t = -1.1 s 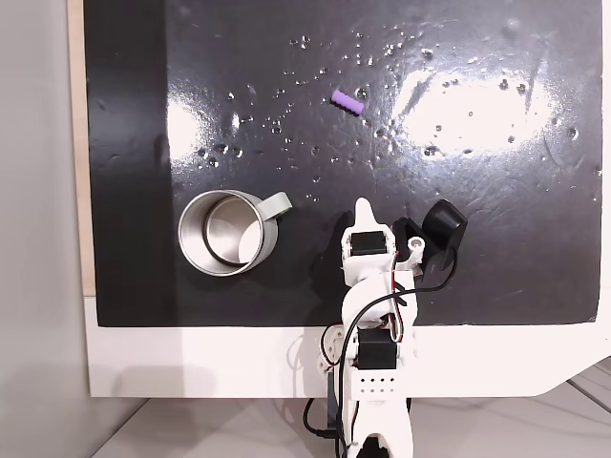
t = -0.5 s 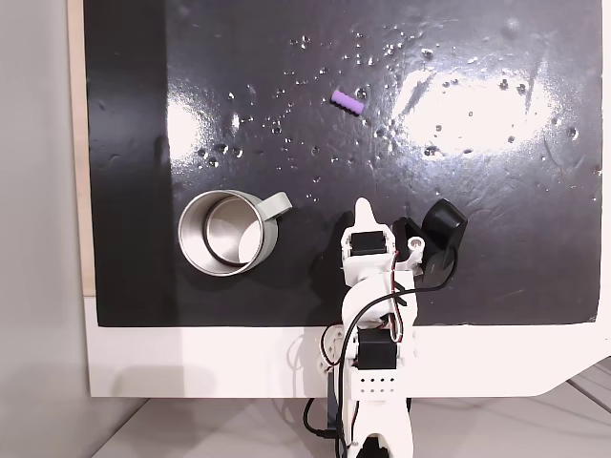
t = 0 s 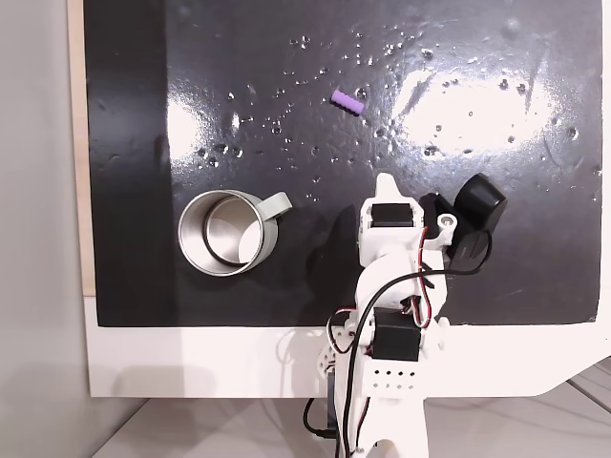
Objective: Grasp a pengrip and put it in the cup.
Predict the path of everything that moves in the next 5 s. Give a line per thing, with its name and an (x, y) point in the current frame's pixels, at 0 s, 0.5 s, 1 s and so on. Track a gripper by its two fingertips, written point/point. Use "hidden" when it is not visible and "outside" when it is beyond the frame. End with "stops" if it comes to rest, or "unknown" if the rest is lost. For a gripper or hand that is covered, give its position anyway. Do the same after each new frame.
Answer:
gripper: (386, 177)/(386, 176) (401, 130)/(401, 130) (414, 104)/(414, 104) (393, 94)/(393, 94) (357, 99)/(372, 69) (348, 113)/(365, 75) (348, 114)/(348, 112) (345, 114)/(346, 113) (309, 131)/(309, 129) (239, 215)/(238, 213) (227, 224)/(214, 208)

